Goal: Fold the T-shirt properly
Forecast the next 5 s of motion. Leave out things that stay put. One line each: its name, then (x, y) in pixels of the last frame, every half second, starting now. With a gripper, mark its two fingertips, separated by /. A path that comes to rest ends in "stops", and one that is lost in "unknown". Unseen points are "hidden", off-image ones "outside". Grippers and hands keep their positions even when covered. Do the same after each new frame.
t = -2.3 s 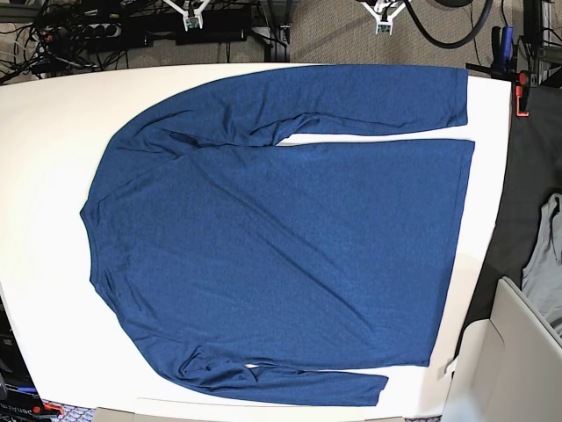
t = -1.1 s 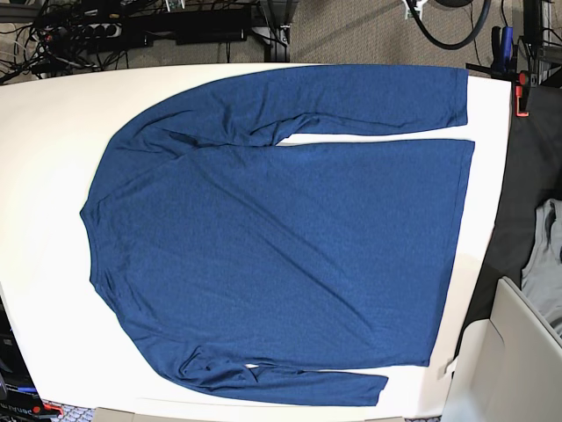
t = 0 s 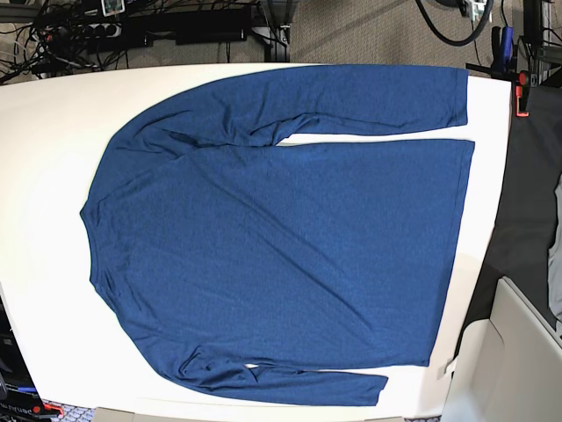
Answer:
blue long-sleeved T-shirt: (278, 237) (278, 237) (278, 237) (278, 237) (278, 238) (277, 239) (277, 239) (277, 239) (275, 242) (271, 258) (271, 264)
robot's left gripper: (467, 14)/(466, 14) (480, 61)/(479, 61) (479, 116)/(471, 116) (463, 102)/(441, 101) (466, 105)/(443, 106) (424, 103)/(422, 103) (440, 101)/(438, 101) (439, 101)/(438, 101) (442, 111)/(440, 111) (451, 187)/(449, 187) (446, 186)/(445, 186)
robot's right gripper: (118, 15)/(117, 15) (96, 58)/(95, 58) (96, 101)/(84, 103) (89, 114)/(77, 115) (88, 120)/(76, 121) (102, 112)/(88, 112) (132, 122)/(109, 117) (147, 141)/(125, 134) (141, 137)/(140, 137) (110, 165)/(109, 165) (110, 181)/(109, 180)

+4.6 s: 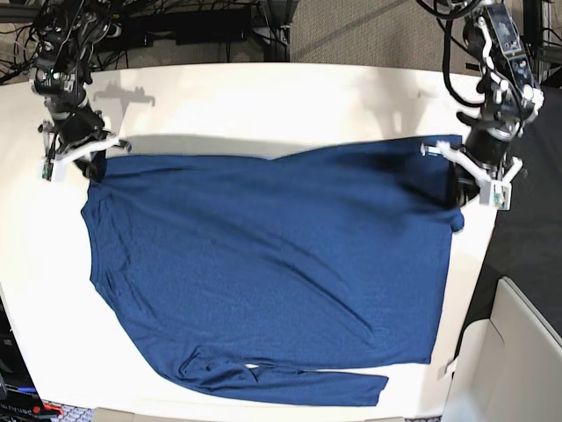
blue long-sleeved T-shirt: (271, 263) (271, 264) (271, 262) (271, 262) (272, 258) (274, 238) (279, 220) (282, 251) (282, 263) (282, 267) (282, 268)
robot's left gripper: (452, 202)/(451, 202) (444, 173)/(440, 173) (470, 156)/(447, 156) (448, 152)/(427, 155) (444, 146)/(442, 146) (458, 120)/(456, 119) (476, 95)/(475, 95) (478, 160)/(477, 160) (467, 195)/(465, 195) (469, 208)/(468, 208) (462, 194)/(458, 196)
robot's right gripper: (105, 173)/(104, 173) (110, 181)/(109, 180) (111, 180)/(109, 180) (114, 182)/(113, 182) (113, 173)/(111, 173) (112, 147)/(111, 146) (115, 107)/(114, 107) (105, 194)/(103, 194) (115, 221)/(114, 220) (118, 229)/(117, 229) (119, 221)/(118, 220)

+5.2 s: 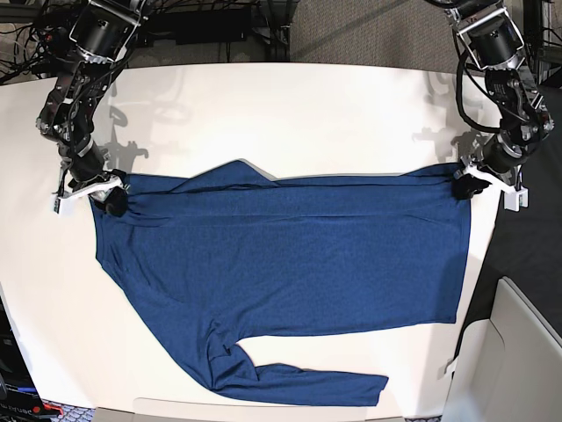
blue long-sleeved T-shirt: (282, 267) (282, 266) (282, 266) (282, 266) (282, 266) (282, 266) (279, 263) (276, 235) (273, 208) (267, 189) (265, 184)
robot's left gripper: (466, 191)/(457, 194) (470, 174)/(460, 176) (462, 173)/(452, 175) (461, 178)/(451, 180) (461, 183)/(451, 185) (462, 182)/(446, 187) (432, 183)/(430, 183) (447, 151)/(444, 151) (453, 119)/(450, 118) (457, 116)/(454, 116) (455, 111)/(451, 110)
robot's right gripper: (127, 210)/(116, 205) (120, 196)/(106, 192) (113, 177)/(100, 171) (120, 194)/(111, 185) (120, 195)/(118, 194) (120, 193)/(118, 192) (116, 186)/(115, 185) (107, 151)/(106, 150) (102, 111)/(100, 110) (87, 98)/(82, 95) (89, 89)/(82, 85)

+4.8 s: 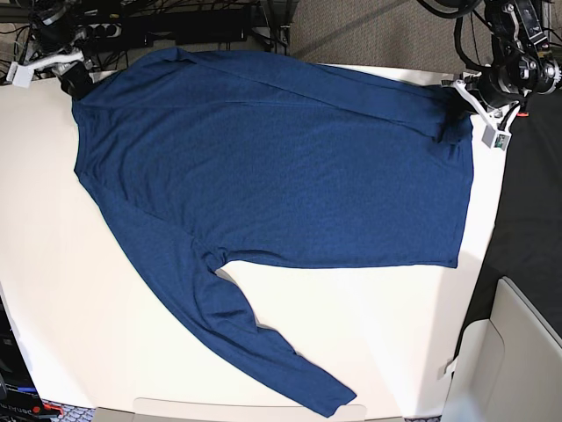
blue long-sleeved T-shirt: (265, 185) (264, 184) (264, 184) (264, 183) (264, 183) (264, 183) (264, 182) (264, 181) (264, 186) (265, 200) (265, 200)
robot's right gripper: (91, 96)/(84, 92) (109, 69)/(101, 67) (174, 41)/(166, 40) (189, 51)/(164, 50) (186, 56)/(160, 55) (190, 46)/(164, 45) (182, 61)/(172, 61) (173, 44)/(172, 44) (171, 81)/(170, 81) (128, 134)/(127, 134) (140, 153)/(139, 153)

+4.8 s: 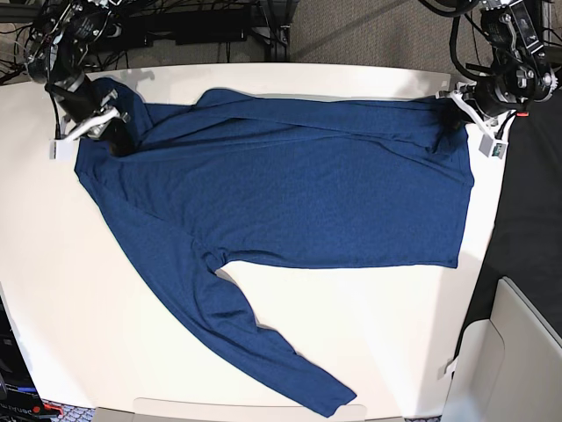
robot's left gripper: (450, 120)/(446, 119) (455, 134)/(450, 133) (476, 146)/(465, 144) (488, 213)/(477, 212) (447, 250)/(437, 250) (445, 261)/(436, 263) (461, 258)/(447, 264) (450, 253)/(436, 259) (442, 249)/(441, 249) (449, 242)/(448, 242) (449, 242)/(448, 242)
robot's right gripper: (133, 150)/(132, 149) (143, 147)/(127, 145) (104, 143)/(87, 139) (91, 177)/(72, 174) (129, 239)/(105, 243) (135, 277)/(111, 280) (131, 278)/(107, 281) (131, 278)/(107, 281) (128, 278)/(104, 281) (131, 281)/(107, 285) (151, 255)/(129, 259)

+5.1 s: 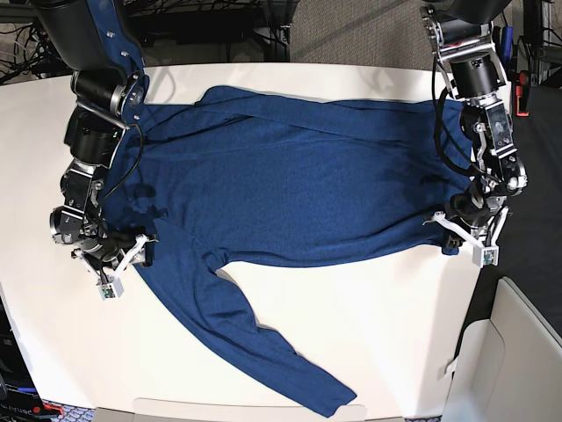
blue long-sleeved T-shirt: (262, 197) (263, 197) (258, 187) (254, 176) (252, 169) (251, 167) (250, 166) (250, 166) (250, 166) (252, 165) (260, 159)
robot's left gripper: (449, 242)/(448, 242) (449, 242)/(448, 242) (453, 237)/(452, 237) (456, 220)/(454, 220) (472, 192)/(471, 192) (467, 170)/(461, 169) (474, 169)/(456, 169) (475, 169)/(456, 169) (475, 169)/(456, 169) (475, 177)/(457, 177) (476, 177)/(457, 177)
robot's right gripper: (151, 254)/(129, 259) (149, 251)/(149, 251) (116, 226)/(116, 226) (88, 176)/(87, 176) (84, 154)/(83, 154) (93, 144)/(73, 147) (101, 227)/(81, 228) (171, 295)/(152, 298) (169, 276)/(152, 279) (187, 265)/(186, 266) (242, 250)/(241, 250)

